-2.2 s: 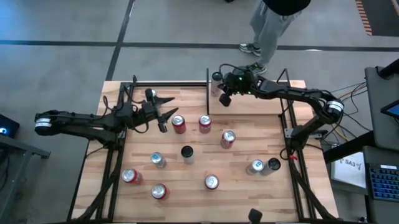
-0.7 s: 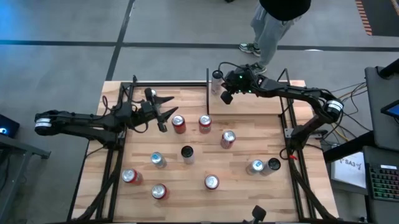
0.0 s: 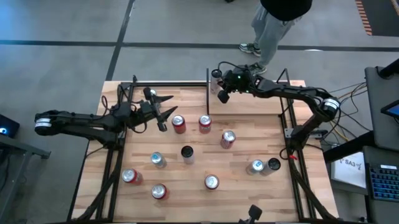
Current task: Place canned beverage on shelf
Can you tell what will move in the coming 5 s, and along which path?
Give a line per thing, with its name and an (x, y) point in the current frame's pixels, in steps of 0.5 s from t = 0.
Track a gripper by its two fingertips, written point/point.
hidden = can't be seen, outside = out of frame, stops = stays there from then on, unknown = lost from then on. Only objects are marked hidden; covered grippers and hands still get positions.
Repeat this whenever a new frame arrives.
robot's left gripper: (174, 97)/(178, 106) (174, 97)/(177, 106) (177, 103)/(179, 112) (182, 108)/(183, 117) (183, 108)/(184, 117) (183, 108)/(184, 117) (183, 108)/(184, 117) (183, 108)/(184, 117) (183, 108)/(184, 117) (184, 114)/(184, 123) (189, 116)/(189, 125)
robot's right gripper: (218, 83)/(218, 83) (222, 88)/(222, 88) (224, 106)/(224, 106) (226, 103)/(226, 103) (225, 93)/(225, 93) (218, 89)/(218, 89) (216, 81)/(216, 81) (215, 80)/(215, 80) (216, 80)/(216, 80) (221, 106)/(221, 106) (231, 134)/(231, 134)

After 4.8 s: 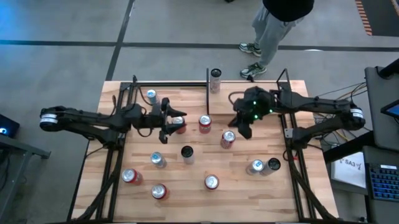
robot's left gripper: (187, 115)/(187, 124) (188, 118)/(188, 127) (182, 121)/(182, 130) (181, 120)/(181, 129) (178, 114)/(180, 129) (177, 114)/(180, 130) (178, 113)/(181, 128) (179, 113)/(183, 128) (180, 114)/(185, 129) stops
robot's right gripper: (229, 126)/(229, 126) (236, 142)/(236, 142) (238, 141)/(238, 141) (230, 139)/(230, 139) stops

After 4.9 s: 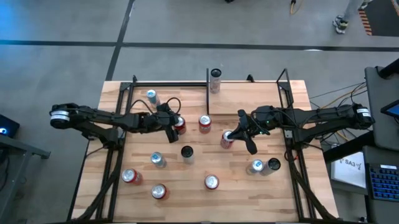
red soda can: (180, 125) (181, 118) (187, 121) (193, 124) (198, 128) (202, 129) (203, 131) (202, 144) (203, 149) stops
robot's left gripper: (180, 116)/(183, 127) (180, 108)/(183, 119) (185, 112)/(185, 125) (192, 113)/(192, 127) (196, 117)/(196, 130) (202, 118)/(201, 132) (203, 120)/(202, 134) (203, 122)/(202, 131) (197, 121)/(196, 127) (194, 119)/(193, 126) (182, 112)/(181, 119)
robot's right gripper: (228, 137)/(228, 137) (226, 133)/(226, 133) (224, 128)/(224, 128) (219, 131)/(219, 125) (211, 137)/(211, 121) (209, 140)/(208, 124) (205, 139)/(203, 122) (204, 139)/(202, 122) (209, 143)/(206, 128) (208, 146)/(204, 132) (208, 148)/(202, 136)

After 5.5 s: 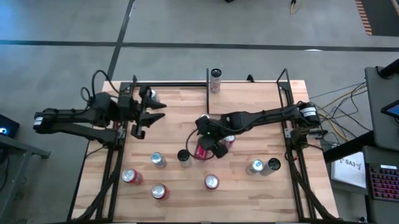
red soda can: (202, 149) (202, 149) (201, 149) (201, 150) (201, 149) (201, 149) (201, 143) (201, 134) (210, 119) (226, 104) (230, 110)
robot's left gripper: (167, 106)/(166, 113) (168, 107)/(167, 114) (168, 107)/(167, 114) (169, 108)/(168, 115) (170, 108)/(169, 115) (170, 108)/(169, 115) (170, 108)/(170, 115) (168, 107)/(167, 114) (169, 108)/(169, 115) (173, 110)/(172, 117) (190, 114)/(189, 122)
robot's right gripper: (206, 148)/(198, 135) (208, 151)/(199, 140) (208, 152)/(199, 142) (209, 151)/(200, 143) (208, 149)/(200, 140) (208, 149)/(201, 140) (208, 146)/(201, 137) (207, 138)/(202, 126) (212, 125)/(211, 112) (223, 106)/(228, 96) (224, 117)/(226, 104)

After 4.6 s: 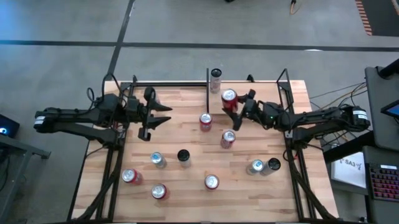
red soda can: (229, 101) (230, 112) (229, 118) (228, 119) (227, 119) (226, 119) (216, 116) (194, 113) stops
robot's left gripper: (173, 110)/(172, 117) (195, 114)/(194, 123) (212, 106)/(214, 124) (225, 111)/(226, 128) (232, 112)/(233, 129) (231, 114)/(232, 128) (220, 108)/(222, 122) (195, 105)/(199, 119) (194, 103)/(200, 116) stops
robot's right gripper: (223, 107)/(228, 96) (224, 121)/(225, 107) (221, 126)/(222, 112) (221, 126)/(222, 112) (220, 125)/(221, 112) (220, 127)/(221, 111) (219, 124)/(220, 108) (213, 120)/(216, 103) (191, 120)/(195, 102) (185, 116)/(190, 100) (187, 114)/(191, 100)

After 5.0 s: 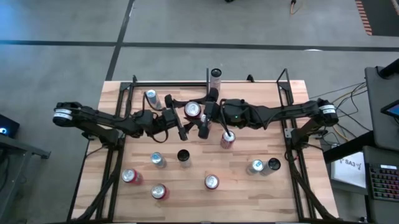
red soda can: (193, 111) (214, 98) (228, 100) (243, 101) (241, 103) (241, 104) (244, 104) (239, 101) stops
robot's left gripper: (194, 101)/(200, 117) (190, 100)/(196, 116) (189, 100)/(195, 116) (183, 93)/(191, 108) stops
robot's right gripper: (187, 114)/(191, 100) (208, 98)/(214, 86) (231, 98)/(238, 89) (236, 97)/(244, 90) (234, 99)/(241, 92) (236, 100)/(244, 94) (239, 101)/(247, 95) (231, 97)/(240, 90) stops

